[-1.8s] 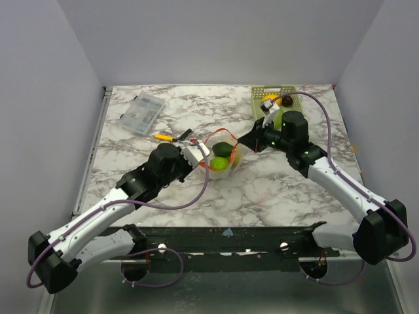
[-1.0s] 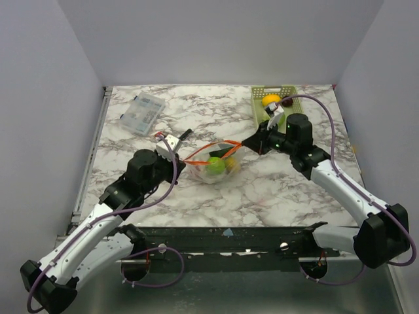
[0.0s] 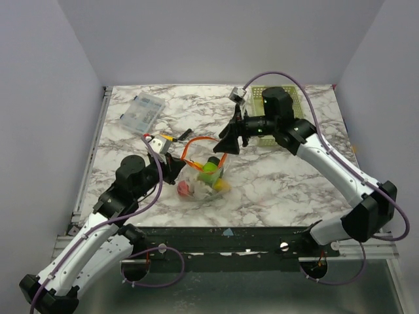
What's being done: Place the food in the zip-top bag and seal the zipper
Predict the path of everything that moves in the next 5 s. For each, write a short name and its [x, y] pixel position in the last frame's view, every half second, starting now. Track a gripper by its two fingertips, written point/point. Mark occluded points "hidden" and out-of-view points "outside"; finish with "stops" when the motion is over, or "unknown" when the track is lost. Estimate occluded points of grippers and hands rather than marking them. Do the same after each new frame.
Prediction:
clear zip-top bag of food with orange zipper: [204, 171] [201, 170] [199, 168] [199, 166] [198, 164] [197, 163] [197, 165] [197, 166] [197, 167] [197, 162] [197, 159]
robot's left gripper: [185, 160]/[185, 161] [185, 157]/[185, 157] [179, 153]/[179, 153] [178, 152]/[179, 152] [177, 151]/[178, 151] [178, 149]/[178, 149] [182, 150]/[182, 150] [184, 151]/[184, 151] [181, 150]/[181, 150] [179, 152]/[179, 152] [180, 155]/[180, 155]
robot's right gripper: [213, 150]/[218, 138] [200, 173]/[201, 167] [207, 171]/[206, 168] [197, 169]/[200, 163] [199, 182]/[198, 178] [199, 167]/[203, 154] [214, 175]/[213, 157] [218, 174]/[215, 158] [221, 166]/[221, 166] [217, 145]/[219, 142] [220, 122]/[241, 114]

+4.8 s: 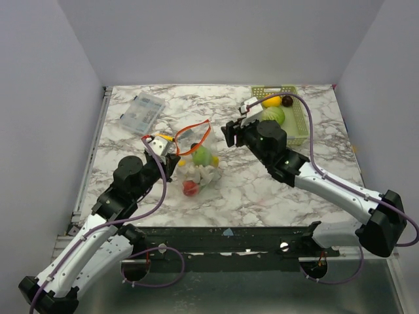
clear zip-top bag of food with orange zipper: [197, 159] [197, 160] [198, 161] [197, 162] [197, 163] [199, 160] [201, 161] [204, 163] stops
robot's left gripper: [179, 155]/[179, 155] [181, 157]/[182, 157] [182, 157]/[182, 157] [183, 157]/[183, 158] [183, 158]/[183, 158] [184, 158]/[184, 158] [186, 160]/[187, 160] [191, 164]/[192, 164] stops
robot's right gripper: [222, 127]/[237, 119] [222, 128]/[241, 118] [207, 149]/[214, 133] [209, 166]/[207, 150] [205, 153]/[205, 149] [207, 133]/[207, 133] [206, 117]/[228, 107] [237, 125]/[254, 122] [229, 146]/[235, 131] [225, 142]/[225, 126] [221, 145]/[219, 131]

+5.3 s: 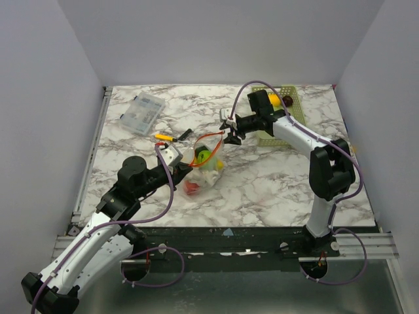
clear zip-top bag of food with orange zipper: [204, 165] [203, 165] [205, 164] [207, 163] [205, 165] [203, 166] [201, 166] [207, 174] [210, 175] stops
robot's left gripper: [193, 166]/[193, 167] [193, 167]/[193, 167] [193, 167]/[193, 168] [182, 151]/[199, 169] [206, 129]/[226, 144] [215, 136]/[216, 137] [216, 141]/[216, 141] [222, 154]/[223, 155] [222, 155]/[222, 155] [222, 157]/[222, 157] [222, 158]/[222, 159]
robot's right gripper: [220, 143]/[219, 131] [218, 138]/[218, 132] [226, 133]/[226, 133] [228, 132]/[228, 132] [226, 134]/[226, 134] [228, 137]/[228, 137] [228, 143]/[242, 131] [229, 155]/[234, 143] [230, 162]/[232, 146] [229, 163]/[230, 153] [227, 157]/[227, 157]

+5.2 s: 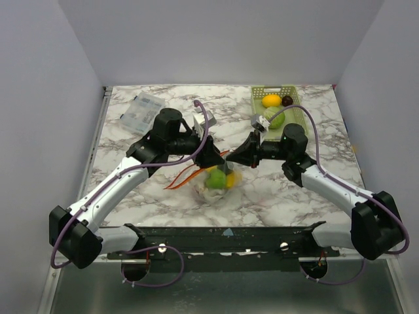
robot's left gripper: [220, 153]/[225, 161] [228, 143]/[233, 151] [231, 143]/[234, 150] [233, 147]/[234, 148] [229, 146]/[230, 148] [229, 147]/[230, 148] [232, 153]/[232, 155] [224, 149]/[228, 159] [223, 156]/[223, 156] stops
robot's right gripper: [226, 157]/[226, 157] [226, 157]/[226, 157] [227, 156]/[227, 156] [227, 153]/[227, 153] [232, 147]/[232, 147] [232, 151]/[234, 146] [226, 160]/[227, 152] [225, 160]/[225, 160] [227, 161]/[227, 156] [235, 156]/[237, 140] [229, 152]/[230, 139]

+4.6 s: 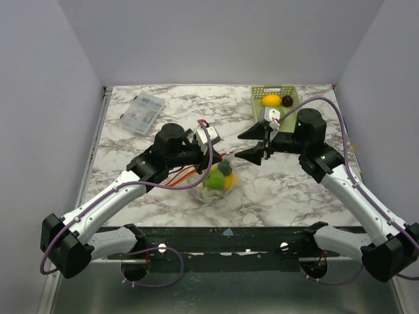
robot's left gripper: [222, 158]/[222, 158] [221, 158]/[221, 158] [221, 158]/[221, 158] [221, 158]/[221, 158] [219, 161]/[219, 162] [217, 167]/[217, 168] stops
robot's right gripper: [235, 154]/[237, 137] [227, 153]/[227, 142] [227, 154]/[227, 145] [225, 152]/[225, 151] [219, 155]/[219, 155] [218, 164]/[218, 162] [218, 170]/[217, 166] [216, 172]/[215, 161] [222, 167]/[222, 161] [219, 165]/[219, 163] [215, 169]/[215, 162]

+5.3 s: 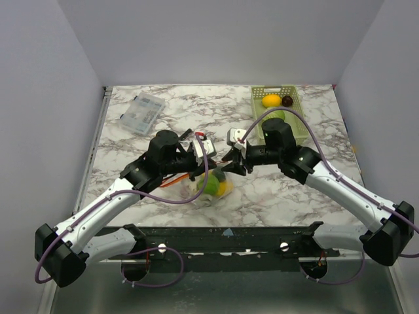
clear zip-top bag of food with orange zipper: [204, 184] [203, 183] [202, 181] [201, 179] [208, 172] [215, 165] [222, 156] [222, 135] [222, 137] [223, 148] [223, 147]
robot's left gripper: [217, 165]/[217, 165] [216, 162]/[218, 167] [218, 155]/[219, 159] [218, 156]/[219, 158] [208, 159]/[209, 161] [194, 166]/[195, 168] [192, 151]/[194, 152] [181, 141]/[201, 157] [163, 126]/[189, 141] [154, 124]/[182, 134] [137, 122]/[166, 127]
robot's right gripper: [221, 169]/[221, 161] [219, 164]/[219, 164] [218, 163]/[218, 163] [219, 158]/[219, 158] [227, 148]/[227, 148] [252, 138]/[252, 138] [243, 122]/[243, 122] [244, 133]/[245, 133] [249, 139]/[254, 136] [230, 123]/[239, 123] [259, 122]/[278, 121]

